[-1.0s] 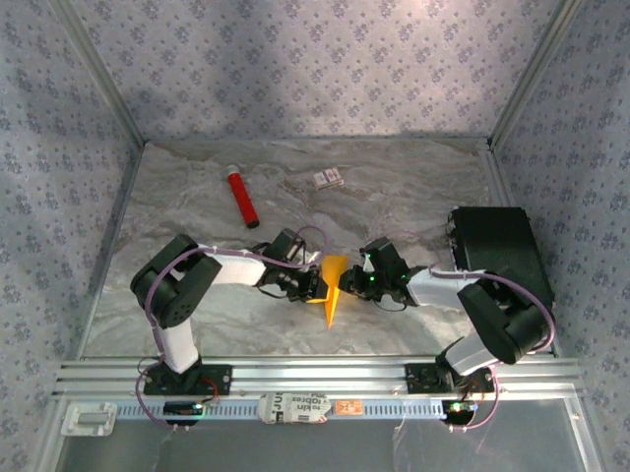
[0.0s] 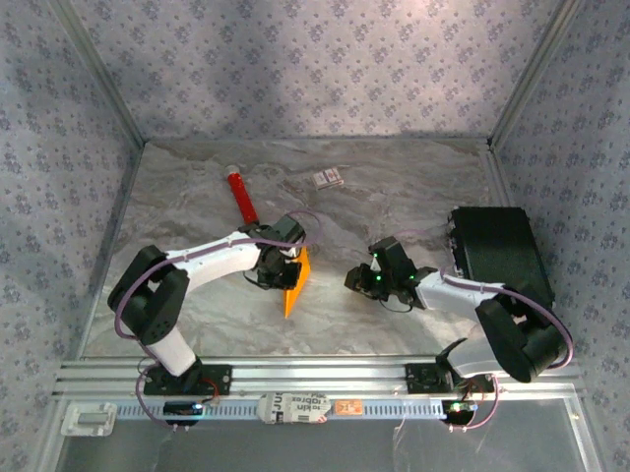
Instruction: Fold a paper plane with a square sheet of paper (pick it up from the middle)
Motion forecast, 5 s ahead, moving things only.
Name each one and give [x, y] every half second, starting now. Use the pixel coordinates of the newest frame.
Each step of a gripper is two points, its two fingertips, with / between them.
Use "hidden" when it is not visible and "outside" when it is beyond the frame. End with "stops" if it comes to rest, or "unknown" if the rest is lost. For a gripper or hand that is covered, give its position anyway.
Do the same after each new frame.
robot's left gripper: [289, 287]/[289, 287] [285, 292]/[289, 292] [290, 292]/[290, 292] [294, 285]/[294, 285] [295, 286]/[295, 286] [296, 288]/[301, 288] [295, 290]/[302, 290] [297, 291]/[302, 291] [301, 291]/[302, 290] [294, 286]/[294, 286] [290, 290]/[291, 290]
robot's right gripper: [346, 282]/[353, 286] [347, 283]/[353, 286] [342, 283]/[349, 286] [316, 271]/[324, 274] [310, 271]/[314, 273] [309, 272]/[311, 273] [310, 273]/[311, 274] [309, 273]/[311, 274] [310, 275]/[312, 276] [326, 267]/[331, 270] [335, 273]/[340, 276]

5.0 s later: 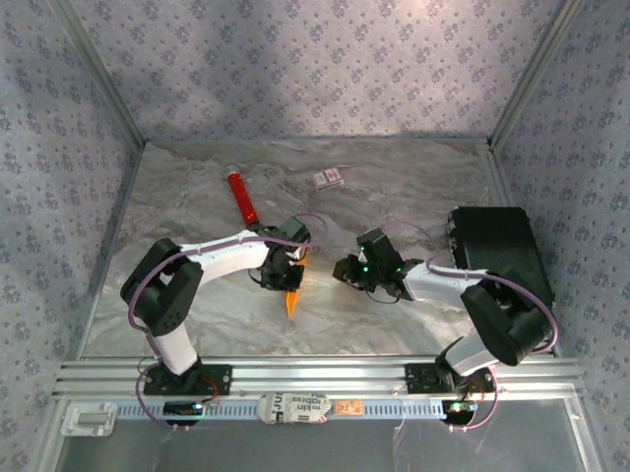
orange paper plane: [293, 275] [301, 274] [302, 273] [303, 272] [303, 271] [307, 268] [307, 265] [303, 266] stops
robot's left gripper: [290, 290]/[291, 290] [294, 288]/[298, 288] [298, 286]/[303, 286] [297, 289]/[302, 289] [297, 289]/[302, 289] [297, 283]/[307, 284] [296, 282]/[308, 282] [294, 275]/[310, 275] [270, 248]/[296, 246] [167, 242]/[202, 231] [172, 232]/[206, 227]
robot's right gripper: [335, 273]/[340, 276] [335, 273]/[340, 276] [332, 273]/[338, 276] [332, 273]/[338, 276] [332, 273]/[338, 276] [347, 271]/[353, 275] [358, 268]/[365, 272] [365, 266]/[373, 271] [387, 243]/[408, 250] [416, 241]/[444, 240] [418, 229]/[449, 229]

